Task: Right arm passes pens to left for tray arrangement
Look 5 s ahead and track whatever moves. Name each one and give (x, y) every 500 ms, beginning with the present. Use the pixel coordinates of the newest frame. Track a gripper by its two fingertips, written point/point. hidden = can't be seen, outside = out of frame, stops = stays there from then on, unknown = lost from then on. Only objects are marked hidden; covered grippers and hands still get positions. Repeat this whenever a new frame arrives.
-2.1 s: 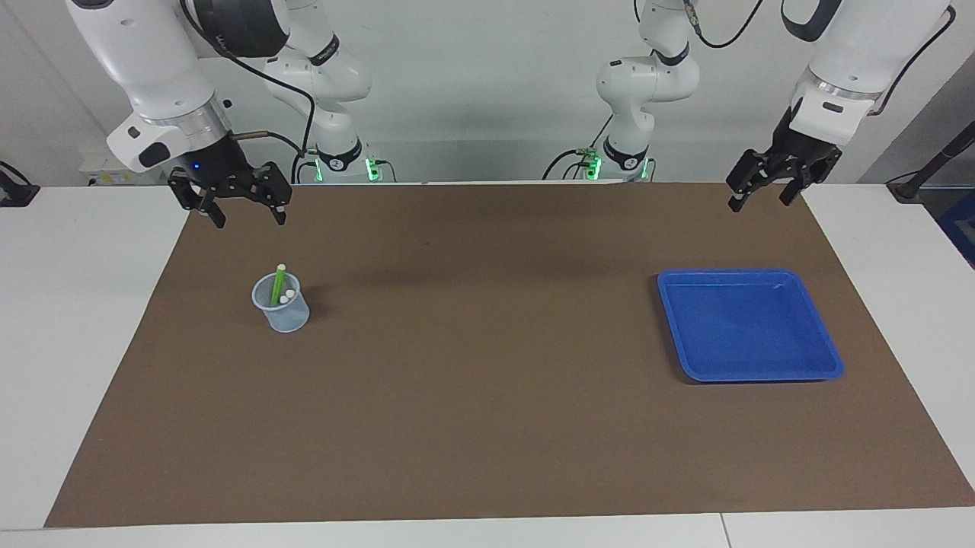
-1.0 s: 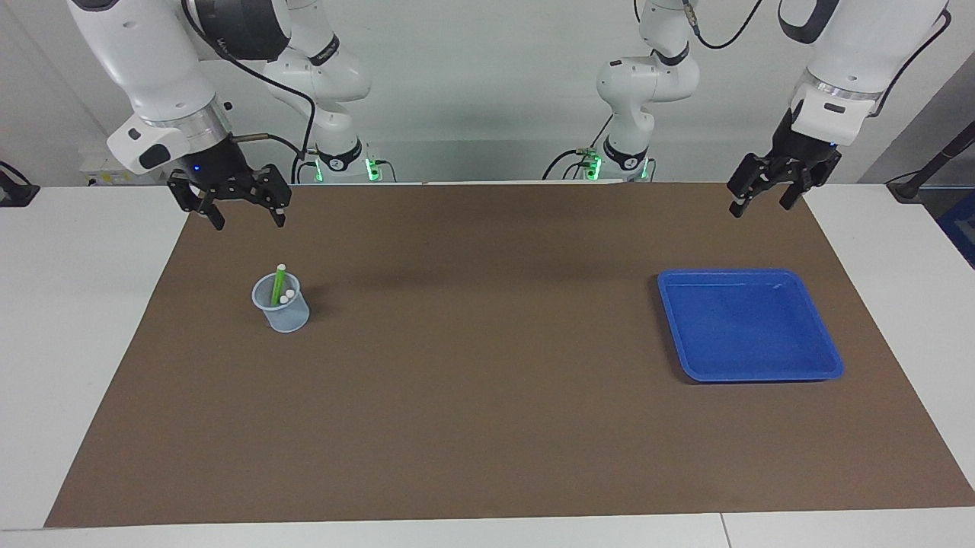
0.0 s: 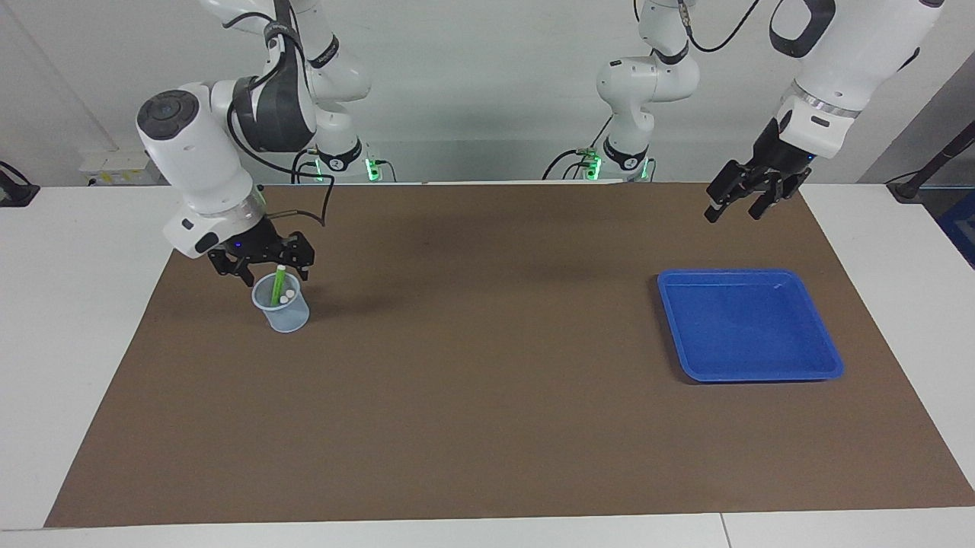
purple pen: (285, 309) (285, 309) (285, 309) (285, 309) (285, 309) (285, 307) (284, 295) (292, 274) (356, 268) (435, 267) (507, 261)
robot's left gripper: (713, 218)/(753, 215) (693, 219)/(730, 218) (672, 223)/(707, 224) (643, 232)/(676, 234) (628, 241)/(660, 241) (620, 242)/(650, 243) (619, 243)/(648, 244) (621, 244)/(648, 245) (618, 243)/(643, 243) (607, 242)/(622, 235) (578, 236)/(586, 227)
robot's right gripper: (254, 283)/(304, 278) (271, 299)/(314, 295) (278, 296)/(315, 293) (281, 296)/(309, 295) (283, 296)/(303, 296) (283, 293)/(294, 293) (277, 283)/(286, 282) (272, 256)/(283, 255) (332, 251)/(342, 249) (421, 247)/(429, 246) (490, 238)/(497, 237)

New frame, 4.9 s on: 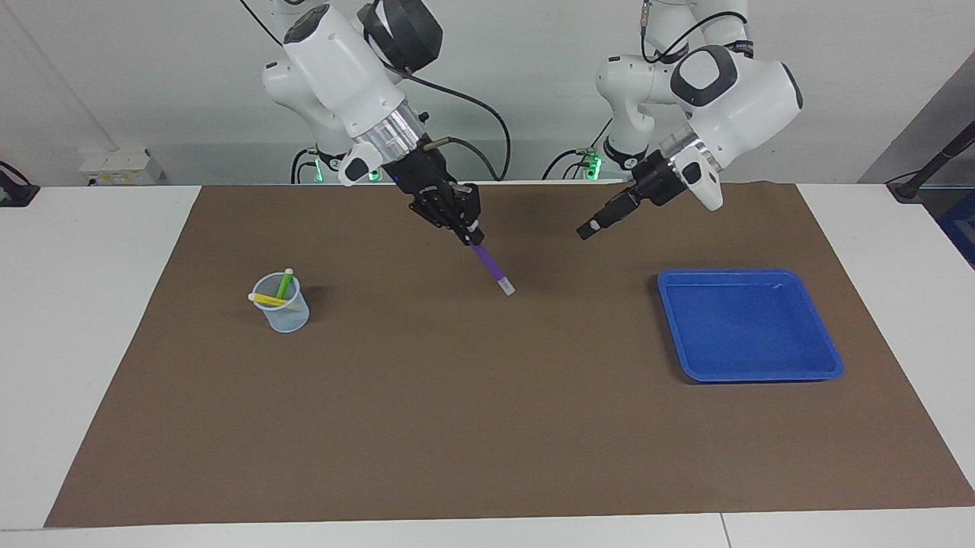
purple pen: (491, 265) (547, 251) (553, 251) (555, 251) (556, 254) (556, 254) (549, 251) (558, 253) (606, 261) (652, 266) (694, 282)
robot's left gripper: (584, 235)/(594, 226) (562, 237)/(565, 230) (554, 242)/(556, 236) (546, 249)/(547, 244) (547, 250)/(547, 248) (546, 249)/(546, 247) (541, 246)/(542, 244) (551, 250)/(552, 249) (602, 258)/(605, 257) (648, 261)/(654, 261) (690, 274)/(698, 275)
robot's right gripper: (470, 242)/(478, 242) (528, 228)/(534, 228) (533, 227)/(539, 226) (533, 227)/(539, 227) (535, 227)/(542, 226) (534, 227)/(542, 227) (474, 238)/(513, 235) (351, 273)/(399, 261) (294, 271)/(342, 260) (268, 272)/(306, 263) (268, 276)/(301, 269)

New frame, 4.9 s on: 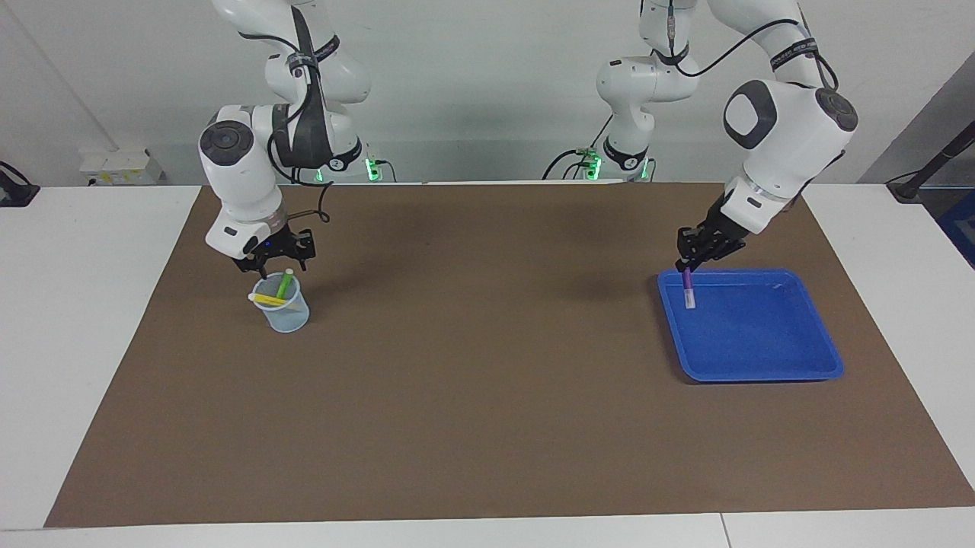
purple pen: (687, 277) (712, 296) (716, 316) (720, 332) (721, 338) stops
green pen: (282, 294) (282, 294) (284, 294) (284, 293) (281, 291) (272, 285) (309, 270) (359, 259) (441, 258) (486, 256) (500, 255)
robot's left gripper: (680, 270)/(687, 270) (705, 287)/(712, 287) (709, 307)/(716, 308) (713, 326)/(721, 326) (716, 332)/(724, 332) (714, 335)/(722, 336) (704, 335)/(724, 336) (697, 332)/(734, 335) (692, 332)/(726, 332) (668, 326)/(695, 318) (639, 318)/(651, 304)
robot's right gripper: (266, 276)/(303, 268) (269, 276)/(297, 270) (271, 277)/(292, 273) (277, 276)/(286, 275) (273, 277)/(281, 275) (256, 269)/(266, 266) (259, 240)/(269, 237) (345, 233)/(355, 230) (430, 233)/(439, 231) (472, 230)/(480, 228) (493, 225)/(500, 224)

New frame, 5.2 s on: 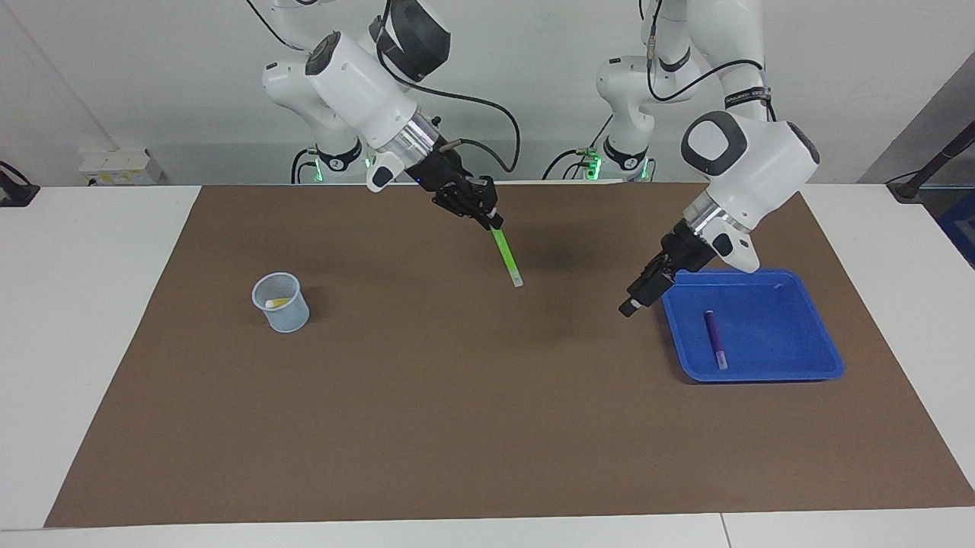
green pen: (506, 254) (515, 268) (526, 269) (526, 269) (526, 269) (526, 269) (527, 266) (546, 261) (589, 261) (657, 257) (706, 256)
robot's left gripper: (627, 314)/(633, 296) (598, 308)/(593, 284) (550, 297)/(546, 275) (532, 291)/(526, 271) (527, 289)/(523, 273) (527, 282)/(524, 275) (526, 278)/(524, 272) (543, 271)/(543, 266) (587, 271)/(589, 267) (656, 264)/(660, 262) (704, 262)/(710, 261)
robot's right gripper: (493, 226)/(499, 226) (502, 241)/(509, 241) (514, 242)/(520, 241) (514, 242)/(520, 242) (514, 242)/(520, 242) (512, 244)/(518, 244) (509, 244)/(520, 243) (428, 259)/(470, 253) (327, 283)/(377, 272) (270, 295)/(320, 282) (246, 307)/(295, 296)

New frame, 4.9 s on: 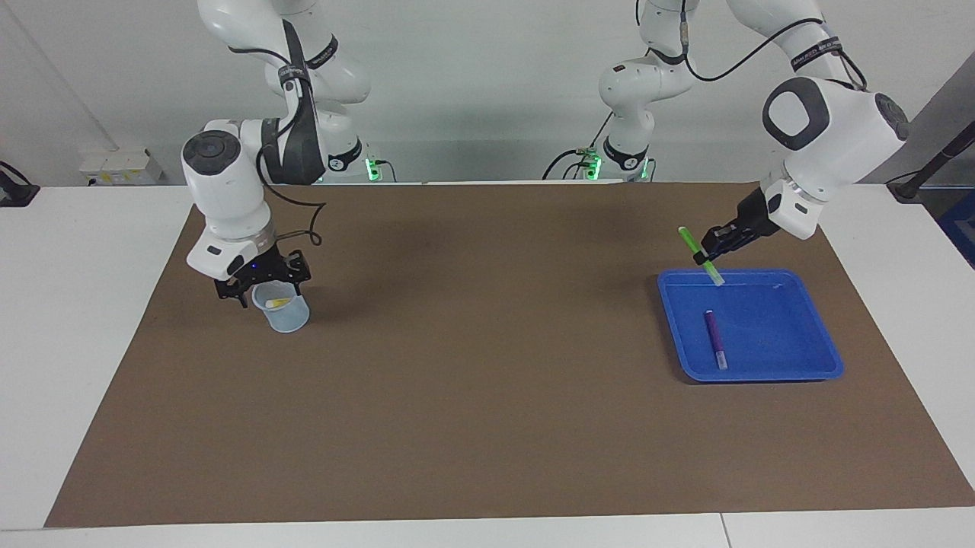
green pen: (701, 256) (736, 261) (747, 282) (749, 299) (745, 305) stops
yellow pen: (280, 304) (280, 304) (280, 304) (280, 304) (280, 304) (280, 304) (280, 302) (281, 295) (287, 275) (319, 255) (386, 248)
robot's left gripper: (699, 262)/(704, 261) (733, 267)/(740, 267) (744, 288)/(751, 288) (746, 308)/(753, 308) (742, 314)/(749, 314) (740, 314)/(747, 314) (734, 317)/(751, 317) (735, 314)/(770, 315) (737, 314)/(770, 312) (714, 319)/(738, 310) (694, 316)/(703, 298)
robot's right gripper: (248, 305)/(297, 294) (251, 313)/(297, 306) (243, 305)/(285, 298) (249, 309)/(288, 303) (256, 310)/(290, 305) (261, 307)/(283, 304) (265, 306)/(274, 305) (265, 301)/(275, 300) (269, 277)/(279, 275) (296, 249)/(307, 246) (368, 243)/(377, 242)

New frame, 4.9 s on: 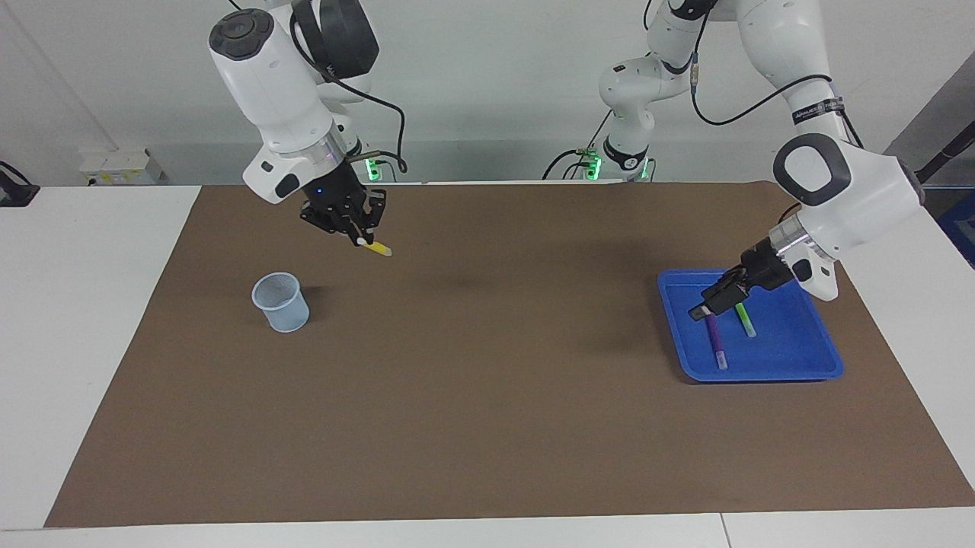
yellow pen: (375, 247) (449, 254) (507, 257) (540, 259) (547, 258) (548, 258) (548, 260) (548, 260) (548, 259) (547, 259) (553, 253)
robot's left gripper: (696, 317)/(707, 300) (686, 311)/(681, 285) (651, 316)/(639, 283) (609, 313)/(590, 276) (584, 283)/(564, 248) (564, 273)/(546, 241) (563, 275)/(546, 248) (555, 273)/(543, 255) (549, 267)/(545, 261) (548, 267)/(544, 261) (553, 262)/(551, 257)
robot's right gripper: (358, 242)/(368, 241) (431, 248)/(440, 248) (491, 249)/(498, 250) (518, 248)/(525, 249) (528, 244)/(533, 245) (526, 247)/(532, 247) (526, 248)/(531, 248) (525, 248)/(531, 249) (524, 250)/(530, 250) (521, 249)/(531, 250) (451, 255)/(492, 255)

